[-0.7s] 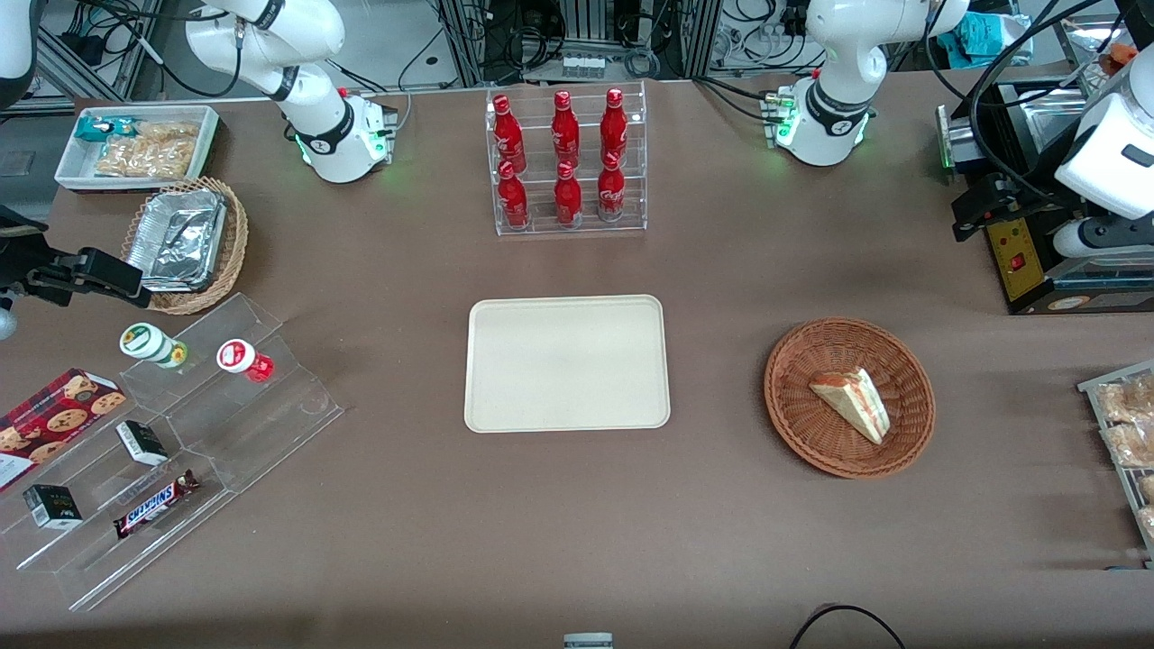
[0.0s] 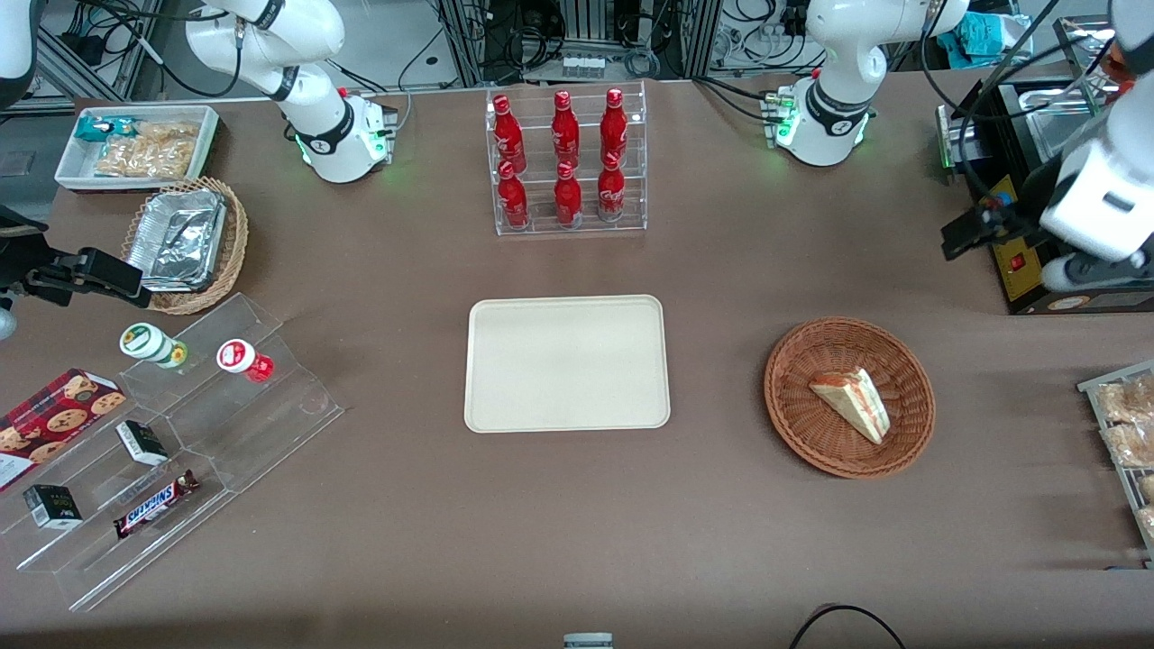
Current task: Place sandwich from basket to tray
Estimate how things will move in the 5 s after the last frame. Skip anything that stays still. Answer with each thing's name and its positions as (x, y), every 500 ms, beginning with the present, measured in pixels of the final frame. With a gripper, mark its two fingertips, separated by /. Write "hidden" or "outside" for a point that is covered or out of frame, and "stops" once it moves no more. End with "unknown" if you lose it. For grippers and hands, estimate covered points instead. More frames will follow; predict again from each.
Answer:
wedge sandwich: (853, 402) (853, 402) (853, 402) (853, 402) (841, 400) (773, 389) (704, 378) (626, 366) (571, 355) stops
gripper: (948, 254)/(1021, 241) (888, 352)/(941, 326) (856, 403)/(895, 367) (838, 406)/(874, 371) (836, 402)/(863, 374) (836, 397)/(849, 384) (706, 352)/(717, 346) (585, 341)/(598, 338) (567, 337)/(580, 336) (558, 337)/(586, 336) (607, 353)/(663, 345)

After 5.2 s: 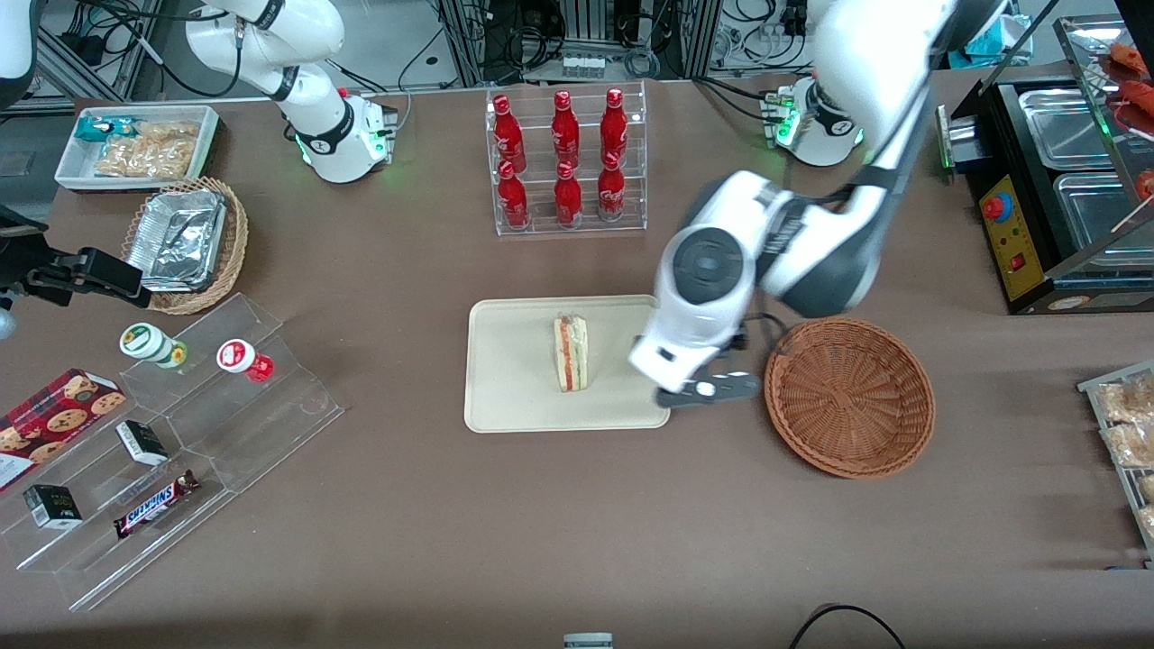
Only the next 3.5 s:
gripper: (660, 362)/(717, 353) (787, 344)/(850, 327) (872, 289)/(944, 274) (904, 265)/(977, 256) (912, 239)/(987, 231) stops

